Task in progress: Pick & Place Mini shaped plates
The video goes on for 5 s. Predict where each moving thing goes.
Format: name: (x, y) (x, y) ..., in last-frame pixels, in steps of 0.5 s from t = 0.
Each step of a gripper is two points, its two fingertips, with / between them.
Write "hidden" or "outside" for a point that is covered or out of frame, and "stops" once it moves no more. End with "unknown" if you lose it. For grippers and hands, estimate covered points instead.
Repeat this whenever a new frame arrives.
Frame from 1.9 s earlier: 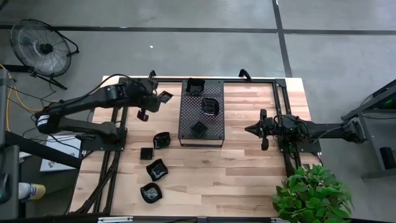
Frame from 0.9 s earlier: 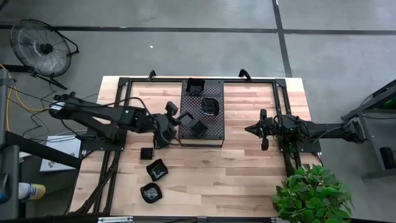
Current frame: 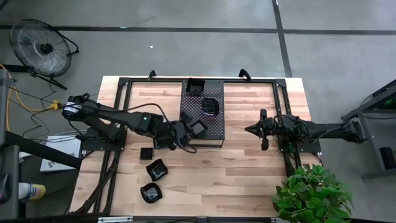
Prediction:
robot's left gripper: (193, 128)/(193, 128) (195, 129)/(195, 129) (195, 128)/(195, 128) (194, 129)/(194, 129) (194, 129)/(194, 130) (195, 127)/(193, 129) (195, 127)/(193, 129) (193, 125)/(192, 127) (180, 118)/(179, 121) (159, 116)/(159, 119) (160, 121)/(160, 125)

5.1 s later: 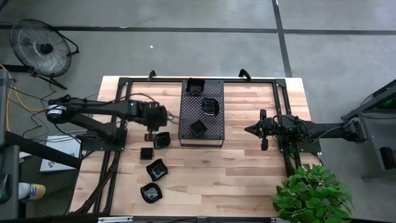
black rounded dish: (161, 140) (161, 140) (161, 140) (161, 140) (161, 140) (161, 140) (161, 140) (161, 139) (161, 137) (160, 135) (163, 127)
robot's left gripper: (161, 122)/(160, 125) (157, 126)/(157, 129) (158, 128)/(159, 131) (160, 130)/(160, 133) (161, 131)/(161, 134) (161, 132)/(161, 135) (161, 133)/(161, 136) (162, 134)/(162, 134) (161, 132)/(161, 132) (160, 126)/(160, 126) (163, 117)/(163, 117)

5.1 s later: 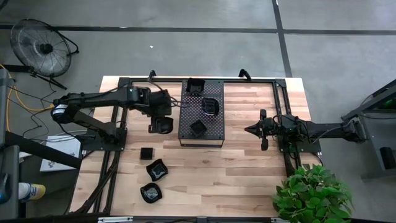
black rounded dish: (164, 126) (188, 113) (206, 109) (212, 102) (214, 98) (211, 99) (210, 102) (210, 104) stops
robot's left gripper: (164, 116)/(164, 116) (185, 102)/(185, 102) (202, 100)/(202, 100) (210, 94)/(210, 94) (210, 93)/(210, 93) (200, 98)/(200, 98) (203, 102)/(203, 102) (202, 104)/(202, 104) stops

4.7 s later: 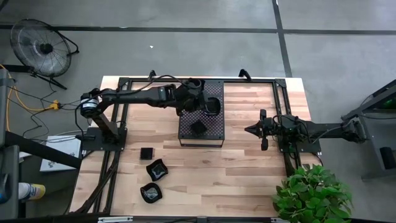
robot's left gripper: (203, 105)/(203, 105) (202, 106)/(204, 105) (203, 106)/(207, 105) (199, 108)/(203, 106) (182, 112)/(186, 112) (161, 122)/(164, 125) (152, 129)/(154, 133) (149, 139)/(150, 143) (158, 136)/(158, 140) (149, 143)/(148, 147) (147, 147)/(145, 151)

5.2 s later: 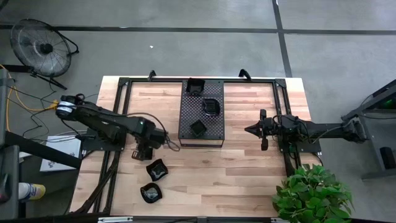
small black square dish: (147, 154) (147, 154) (147, 154) (147, 154) (147, 154) (147, 154) (147, 153) (150, 150) (158, 145) (173, 138) (183, 129)
robot's left gripper: (148, 145)/(147, 148) (147, 145)/(145, 149) (148, 144)/(147, 148) (148, 145)/(146, 149) (148, 146)/(147, 150) (148, 147)/(147, 149) (148, 148)/(148, 148) (149, 144)/(149, 144) (156, 141)/(156, 141) (171, 133)/(171, 133) (179, 120)/(179, 120)

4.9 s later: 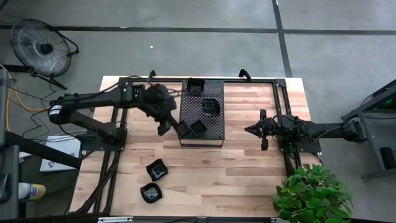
small black square dish: (183, 129) (187, 127) (191, 124) (194, 122) (195, 124) (196, 125) (197, 125) stops
robot's left gripper: (178, 124)/(178, 124) (185, 115)/(185, 115) (190, 118)/(190, 118) (190, 117)/(190, 117) (191, 121)/(191, 121) (192, 122)/(192, 122) (193, 120)/(193, 121) (194, 118)/(195, 120) (192, 111)/(192, 114) (195, 129)/(193, 132) (204, 138)/(204, 139)

